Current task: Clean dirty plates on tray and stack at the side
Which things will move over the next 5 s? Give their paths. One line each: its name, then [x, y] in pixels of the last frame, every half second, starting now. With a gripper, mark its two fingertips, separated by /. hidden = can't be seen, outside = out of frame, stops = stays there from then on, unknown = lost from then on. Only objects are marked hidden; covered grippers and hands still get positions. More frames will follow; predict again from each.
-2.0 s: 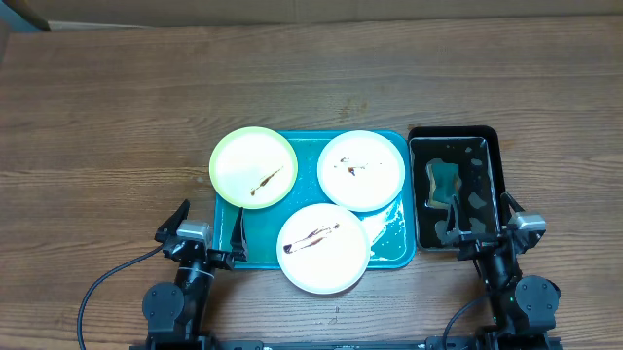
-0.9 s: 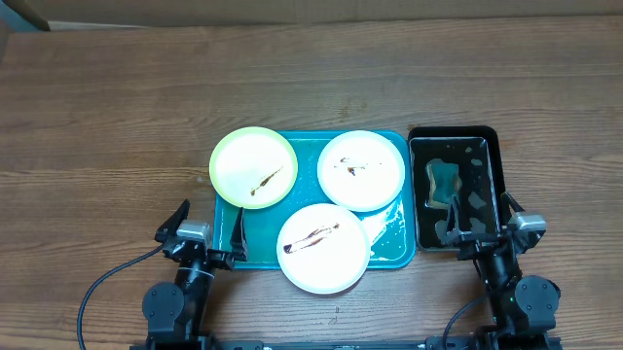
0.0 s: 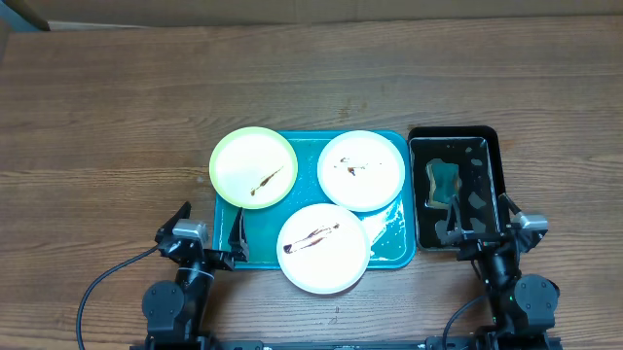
robot's left gripper: [190, 205]/[240, 210] [182, 217]/[233, 217] [189, 220]/[239, 212] [252, 255]/[291, 246] [278, 288]/[314, 273] [285, 288]/[308, 277] [287, 288]/[298, 283] [289, 284]/[289, 284] [276, 248]/[277, 248] [272, 247]/[277, 247] [269, 248]/[281, 247]
robot's right gripper: [454, 199]/[502, 199] [455, 199]/[503, 205] [448, 181]/[497, 193] [446, 182]/[494, 193] [446, 183]/[494, 195] [446, 184]/[494, 196] [446, 184]/[494, 196] [446, 185]/[494, 197] [446, 184]/[494, 196] [445, 167]/[485, 175] [439, 179]/[466, 184]

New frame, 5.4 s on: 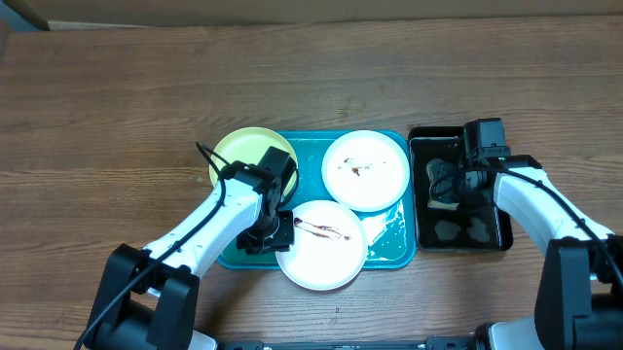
green and yellow sponge: [443, 184] [443, 184] [443, 186] [445, 197] [444, 202] [438, 195] [432, 189] [342, 209] [318, 234] [312, 237] [313, 228]
robot's left gripper: [266, 252]/[281, 250] [277, 258]/[286, 257] [282, 258]/[283, 258] stops
robot's right gripper: [438, 187]/[465, 192] [440, 191]/[461, 195] [447, 193]/[458, 195] [451, 197]/[454, 198] [448, 208]/[450, 208] [458, 192]/[459, 193] [435, 196]/[436, 196] [347, 218]/[348, 218] [315, 240]/[316, 240] [306, 242]/[307, 242] [310, 236]/[311, 236]

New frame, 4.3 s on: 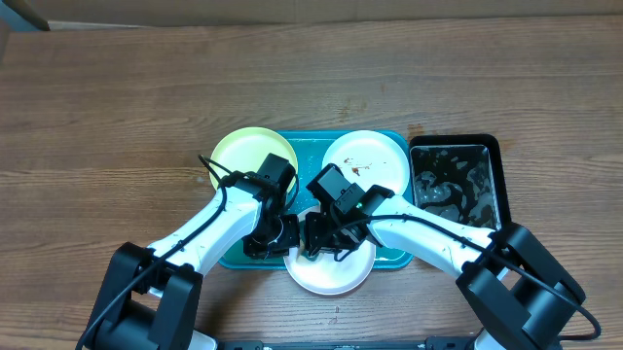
white plate with brown streak: [330, 249] [330, 249] [329, 249] [329, 250] [328, 249] [327, 247] [326, 246] [332, 250] [334, 260] [333, 269] [332, 259]
green and yellow sponge: [311, 240] [312, 230] [314, 227] [316, 224] [315, 224] [308, 225] [307, 218] [319, 220] [344, 237] [356, 256] [351, 260]
robot's right gripper: [311, 245]/[312, 245] [308, 237]/[309, 237] [324, 236]/[324, 236] [360, 235]/[361, 235] [323, 228]/[323, 227] [311, 235]/[312, 235] [307, 222]/[308, 222] [334, 224]/[335, 224] [366, 237]/[367, 237] [368, 262]/[369, 261] [345, 275]/[347, 274]

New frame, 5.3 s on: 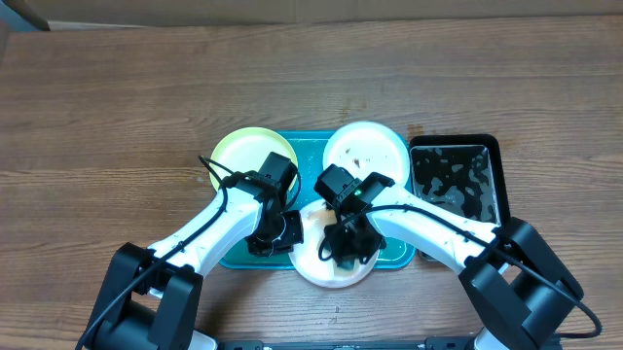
white plate with brown streak: [334, 242] [331, 235] [327, 232] [327, 232] [331, 237] [337, 246] [338, 248] [339, 247] [344, 255] [350, 265] [369, 262]
green and yellow sponge: [347, 252] [344, 228] [337, 209] [331, 201] [325, 209] [313, 206] [311, 207] [316, 214] [329, 217] [343, 218] [358, 206]
robot's right gripper: [349, 257]/[351, 256] [360, 210]/[362, 210] [334, 203]/[338, 202] [354, 211]/[355, 211] [338, 223]/[338, 223] [319, 218]/[319, 218] [313, 217]/[314, 217] [327, 222]/[328, 222] [341, 222]/[342, 222] [354, 217]/[355, 217] [369, 211]/[370, 211]

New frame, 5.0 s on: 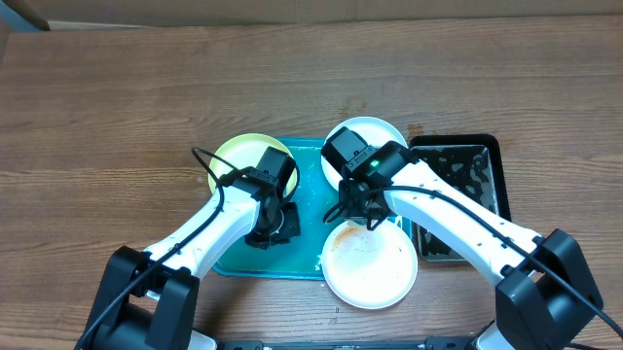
white plate with brown streak: [369, 262] [369, 262] [369, 262] [367, 261] [356, 255] [341, 245] [314, 220] [287, 194] [307, 167] [310, 160] [285, 167]
green and yellow sponge: [358, 206] [399, 202] [441, 191] [455, 188] [455, 188] [454, 187] [452, 182] [450, 176] [448, 178] [448, 176] [445, 166]
robot's left gripper: [287, 237]/[287, 237] [300, 247]/[319, 246] [312, 258]/[335, 260] [318, 259]/[322, 259] [318, 255]/[318, 255] [289, 247]/[289, 247] [256, 205]/[256, 205] [248, 185]/[248, 185] [275, 172]/[275, 172] [274, 163]/[274, 163] [250, 168]/[250, 168]
robot's right gripper: [369, 211]/[370, 211] [413, 197]/[414, 197] [460, 187]/[460, 187] [468, 186]/[468, 186] [468, 186]/[469, 186] [468, 186]/[469, 187] [465, 176]/[466, 176] [462, 173]/[463, 173] [460, 177]/[461, 177] [460, 177]/[461, 177] [457, 170]/[457, 170]

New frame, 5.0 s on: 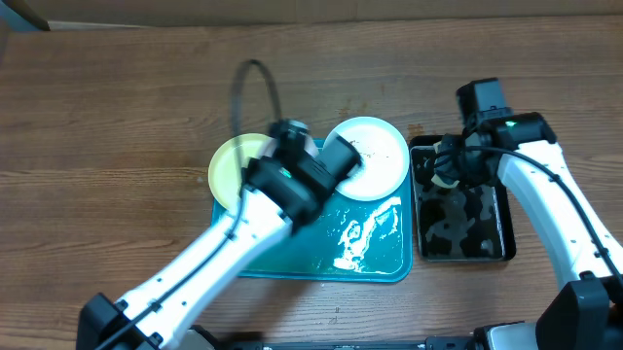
white plate with brown streak: [285, 167] [224, 151] [147, 157] [151, 177] [149, 186] stops
black water tub: [460, 197] [460, 197] [460, 197] [460, 197] [460, 197] [460, 197] [458, 180] [474, 182] [460, 191] [467, 187] [467, 187]
green and yellow sponge: [445, 166] [453, 172] [445, 186] [445, 191] [448, 198] [450, 205] [444, 199] [466, 219] [450, 229] [458, 214] [459, 194]
robot's left gripper: [250, 168]/[250, 168] [174, 162]/[174, 162] [110, 182]/[110, 182] [111, 200]/[112, 199] [128, 193]/[151, 173] [195, 180]/[221, 168] [207, 183]/[232, 173] [207, 183]/[232, 174] [207, 183]/[232, 174] [207, 184]/[232, 174] [190, 181]/[223, 174]
robot's right gripper: [457, 170]/[457, 170] [460, 180]/[460, 180] [451, 194]/[451, 194] [451, 197]/[451, 198] [454, 205]/[454, 206] [456, 202]/[456, 202] [447, 200]/[452, 202] [472, 218]/[476, 220] [457, 234]/[458, 234] [466, 215]/[467, 216] [467, 196]/[468, 196]

